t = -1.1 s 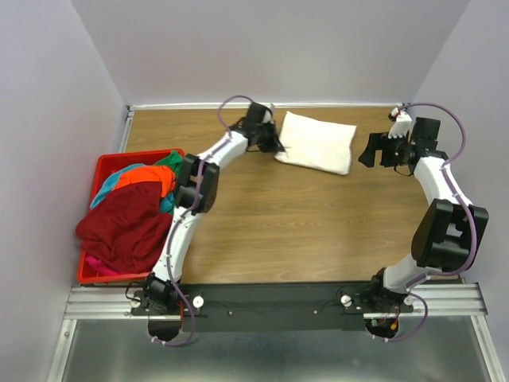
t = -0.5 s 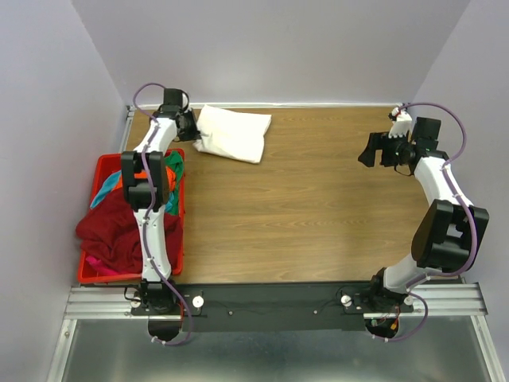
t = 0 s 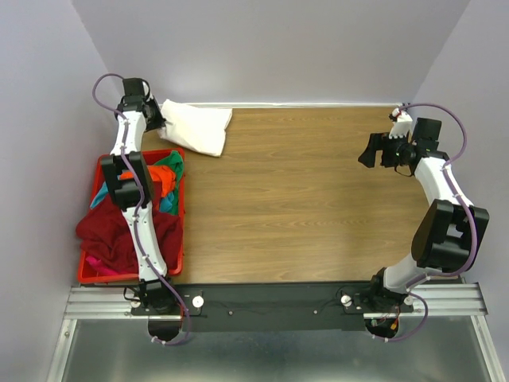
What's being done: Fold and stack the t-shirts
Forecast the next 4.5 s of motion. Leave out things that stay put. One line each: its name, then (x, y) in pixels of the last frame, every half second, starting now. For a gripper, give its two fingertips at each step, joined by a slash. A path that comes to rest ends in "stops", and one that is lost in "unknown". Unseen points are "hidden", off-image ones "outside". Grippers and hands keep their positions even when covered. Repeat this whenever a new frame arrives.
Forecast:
folded white t-shirt: (196, 128) (182, 129) (169, 130) (163, 131) stops
robot's left gripper: (162, 125)/(162, 125) (144, 133)/(144, 133) (135, 137)/(135, 137) (119, 136)/(132, 129) (124, 97)/(139, 93) (126, 123)/(159, 124) (93, 147)/(127, 135) (80, 154)/(113, 135) (100, 144)/(136, 135) (116, 140)/(152, 136)
robot's right gripper: (360, 159)/(380, 157) (360, 159)/(380, 157) (360, 159)/(380, 157) (359, 159)/(380, 157) (354, 161)/(373, 157) (293, 177)/(301, 156) (192, 221)/(191, 201) (177, 231)/(179, 212) (216, 196)/(224, 169) (284, 122)/(311, 109)

